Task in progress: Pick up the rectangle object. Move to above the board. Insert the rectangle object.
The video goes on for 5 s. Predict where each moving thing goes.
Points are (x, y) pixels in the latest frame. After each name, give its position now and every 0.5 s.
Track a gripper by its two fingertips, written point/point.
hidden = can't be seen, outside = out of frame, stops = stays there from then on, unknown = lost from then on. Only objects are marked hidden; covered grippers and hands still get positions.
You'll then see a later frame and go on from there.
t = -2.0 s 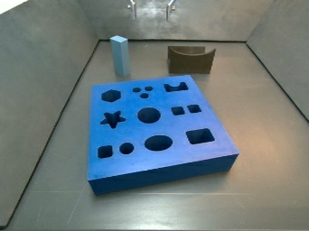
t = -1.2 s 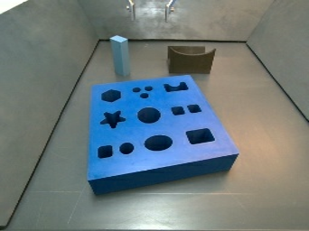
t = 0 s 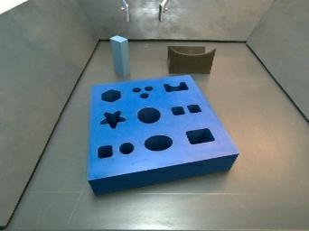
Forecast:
gripper: (160, 21)/(131, 22) (146, 38)/(117, 38) (143, 36)/(114, 36) (131, 42)/(103, 41) (126, 41)/(98, 42) (124, 42)/(95, 43) (121, 43)/(92, 45) (120, 44)/(93, 48) (120, 49)/(93, 56) (128, 49)/(102, 56) (130, 49)/(105, 56)

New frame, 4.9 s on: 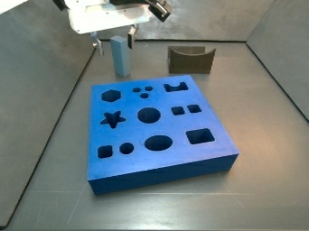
light blue rectangular peg: (120, 56) (120, 56) (120, 56) (119, 56) (117, 57) (116, 57) (118, 56) (114, 46) hidden hidden hidden
gripper: (130, 49)/(104, 56) (129, 52)/(103, 59) (129, 58)/(103, 65) (129, 60)/(103, 67) (123, 59)/(111, 62) (123, 59)/(111, 62) (123, 58)/(111, 62) (121, 50)/(108, 53) (116, 33)/(102, 36) (110, 10)/(94, 13) outside

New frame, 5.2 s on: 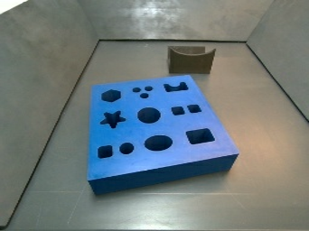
light blue rectangular peg: hidden hidden hidden (137, 14) (139, 31) (140, 48) (144, 58) (160, 73) (168, 83) (168, 86) (165, 86)
gripper: outside outside outside (162, 23)/(138, 23) (161, 29)/(136, 27) (156, 58)/(135, 54) (160, 67)/(140, 62) (181, 82)/(157, 76) (183, 95)/(159, 88) (185, 96)/(162, 88) (182, 98)/(164, 87)

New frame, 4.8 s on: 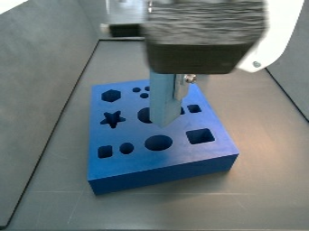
light blue rectangular peg: (167, 85) (164, 86) (160, 95) (171, 97) (192, 97) (201, 95) (215, 89) (208, 93) (203, 99) (202, 112) (206, 107)
gripper: (183, 97)/(163, 87) (178, 102)/(164, 89) (171, 112)/(163, 97) (187, 115)/(177, 99) (205, 114)/(193, 99) (215, 113)/(202, 98) (228, 108)/(215, 93) (219, 113)/(207, 98) (215, 112)/(204, 97) (211, 128)/(201, 113) (215, 124)/(205, 109)

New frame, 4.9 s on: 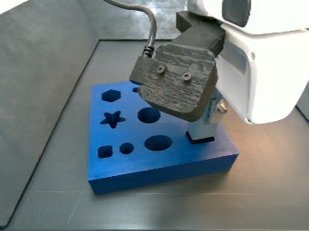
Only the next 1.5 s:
gripper: (216, 122)/(206, 108) (215, 128)/(204, 112) (220, 124)/(209, 109) (207, 126)/(198, 112)

